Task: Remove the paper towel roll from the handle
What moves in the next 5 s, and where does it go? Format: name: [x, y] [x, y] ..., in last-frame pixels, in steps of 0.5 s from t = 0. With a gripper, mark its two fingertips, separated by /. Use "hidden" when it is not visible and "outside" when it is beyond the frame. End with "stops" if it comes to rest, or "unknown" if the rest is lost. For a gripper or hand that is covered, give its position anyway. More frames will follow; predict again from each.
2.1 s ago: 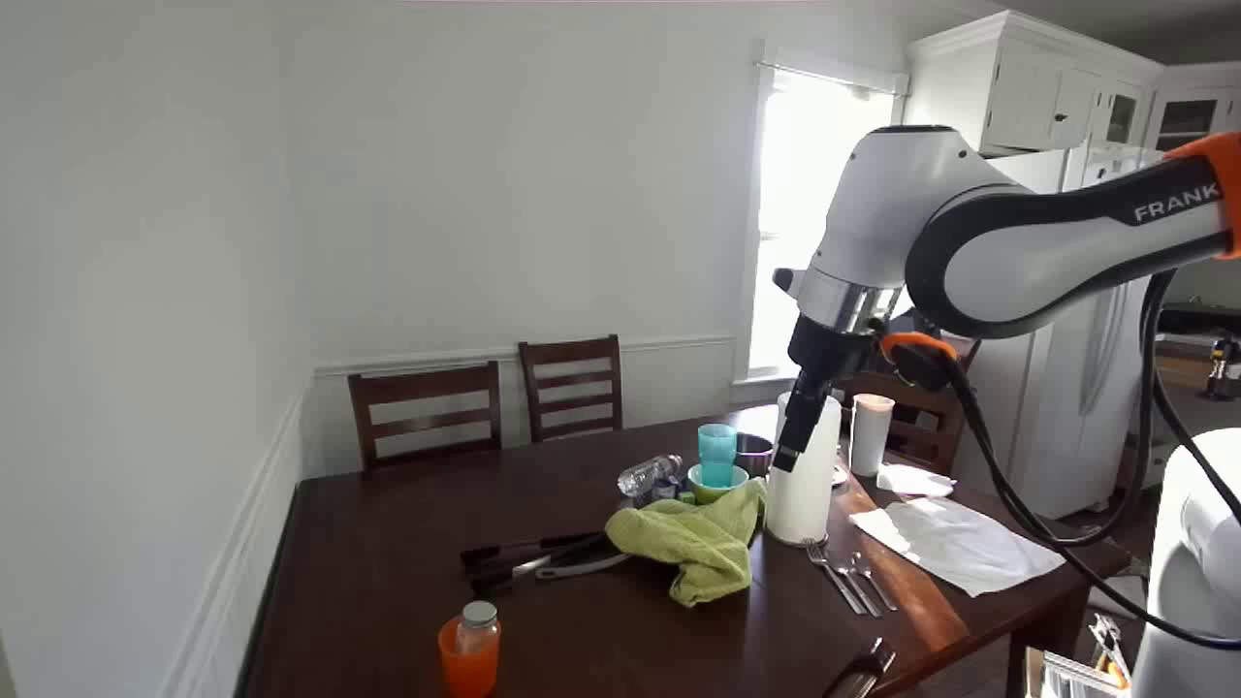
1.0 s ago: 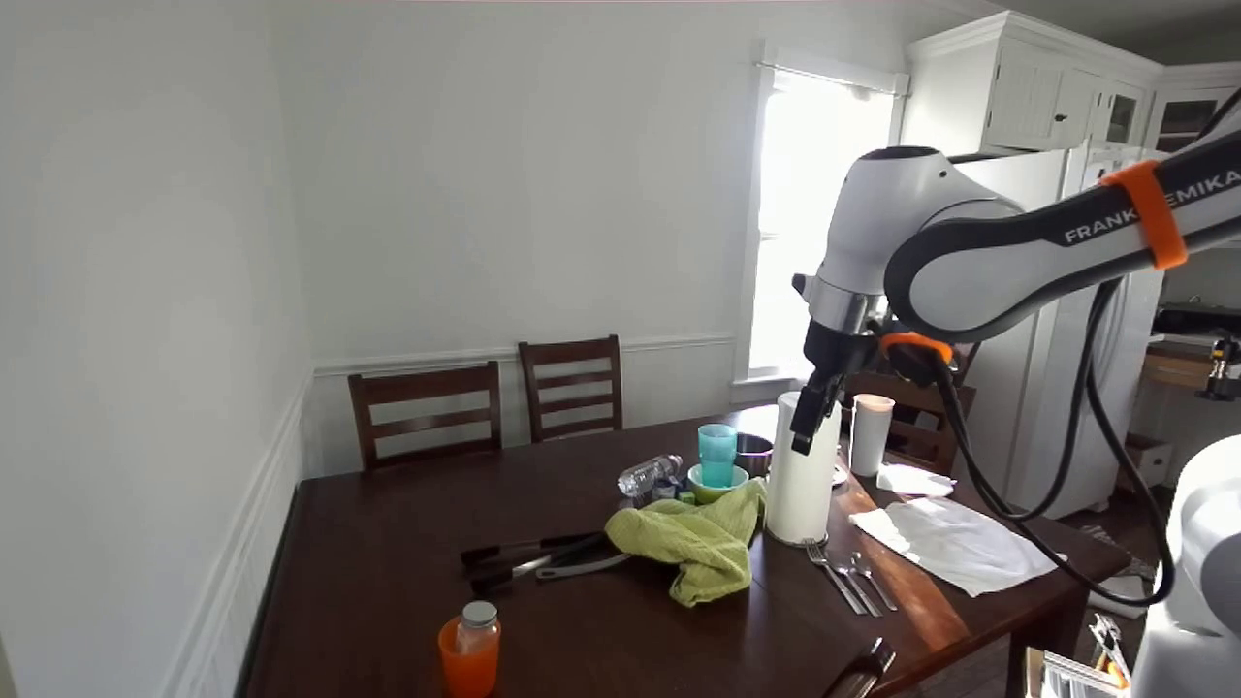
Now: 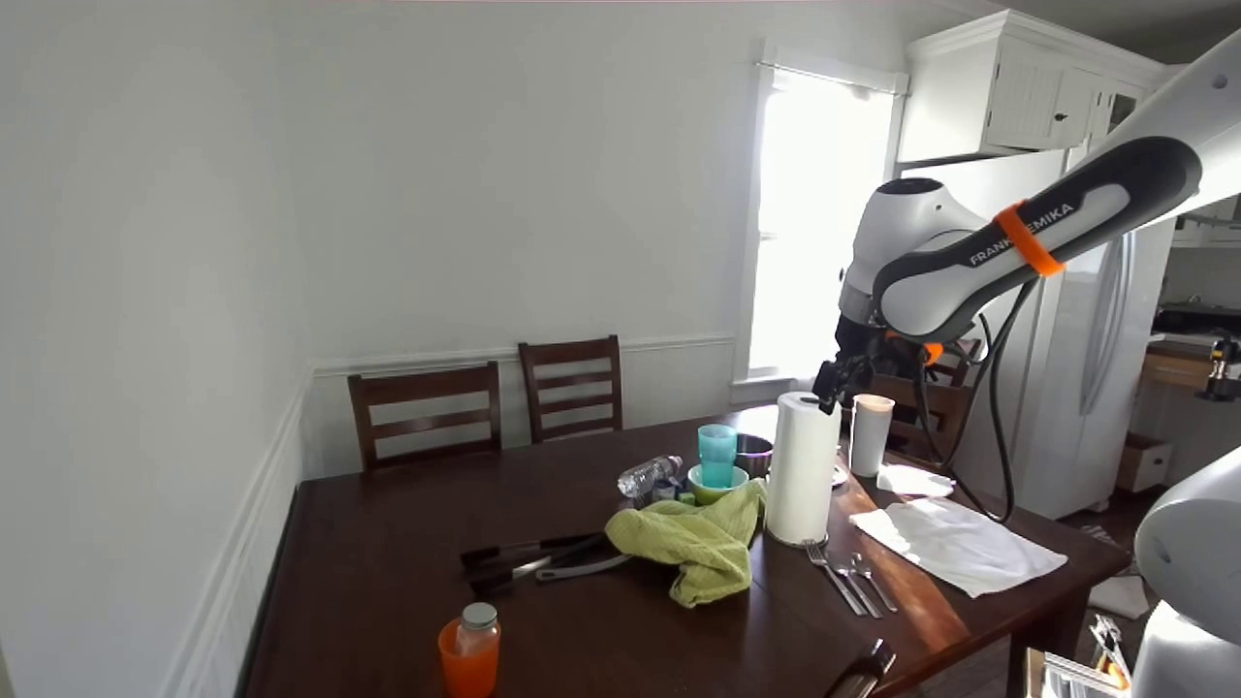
gripper: [860, 385]/[826, 408] [894, 387]/[850, 403] [921, 389]/[870, 395] [895, 396]/[846, 394] [869, 402]/[821, 396] [861, 407]/[814, 397] [861, 412]/[814, 404] [851, 409]/[817, 403] [855, 413]/[816, 406] [843, 417]/[820, 413] [832, 411]/[822, 409]

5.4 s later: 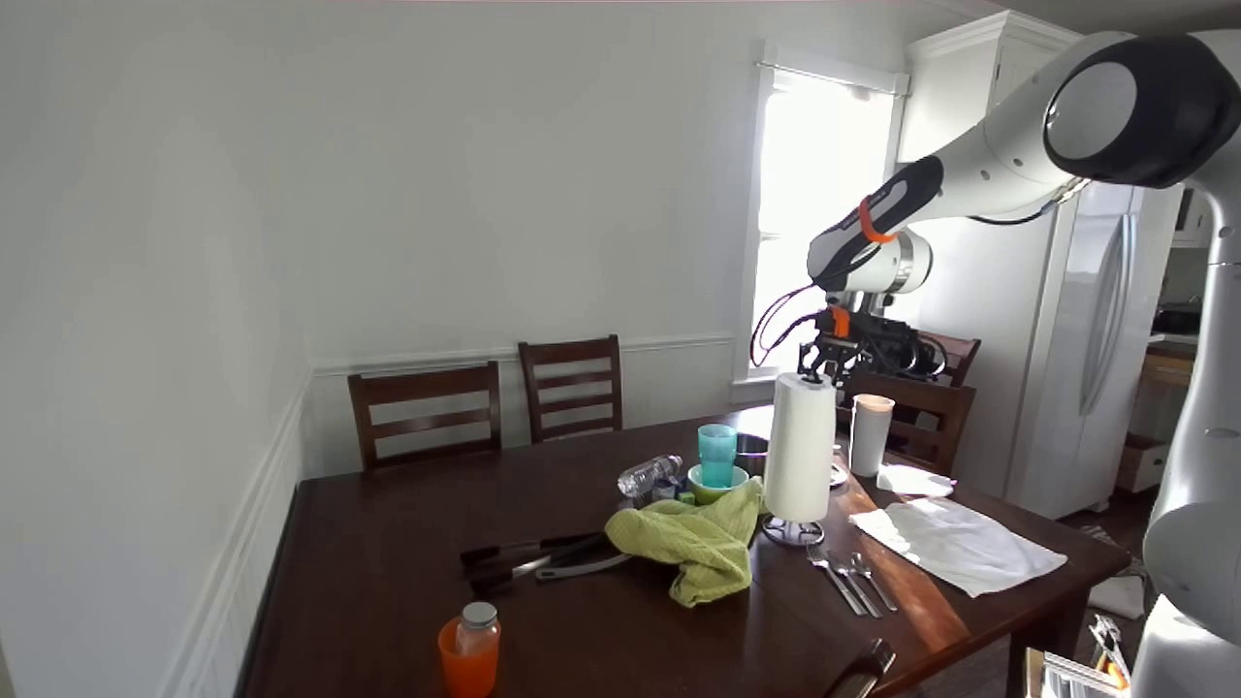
white paper towel roll: [799, 448] [806, 422] [812, 392] [813, 365] [812, 353] [812, 354] [812, 345] [811, 325] [803, 324] [788, 349] [783, 404]
gripper: [830, 395]/[821, 393] [839, 370]/[830, 368] [848, 337]/[838, 336] [851, 303]/[841, 302] [851, 298]/[841, 297] [851, 300]/[841, 298] [853, 292]/[843, 291] [851, 268]/[841, 267] [844, 261]/[834, 260] [829, 279]/[819, 278] [816, 336]/[806, 336]

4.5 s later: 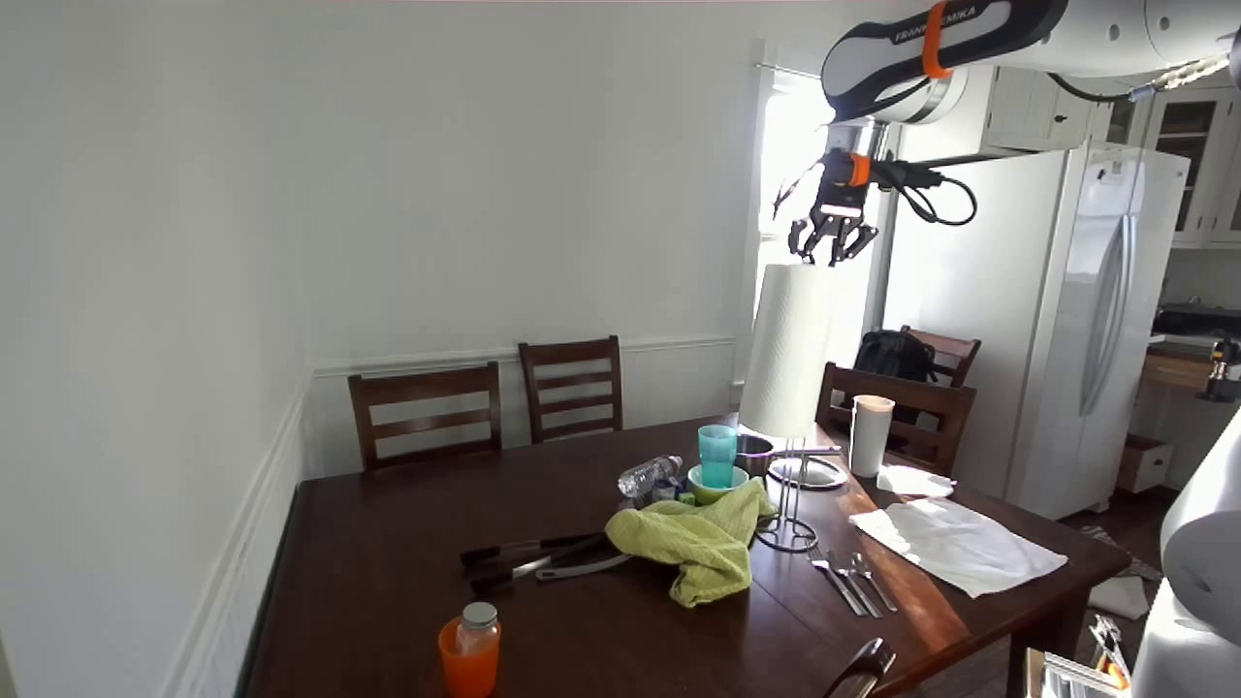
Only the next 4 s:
white paper towel roll: [787, 351] [782, 407] [787, 437] [792, 471] [796, 498] [806, 515] [817, 519] stops
gripper: [828, 283]/[817, 282] [815, 339]/[806, 339] [814, 352]/[805, 352] [819, 398]/[810, 399] [819, 426]/[810, 427] [829, 440]/[820, 442] [838, 427]/[814, 431] [845, 360]/[799, 362] [849, 326]/[801, 326]

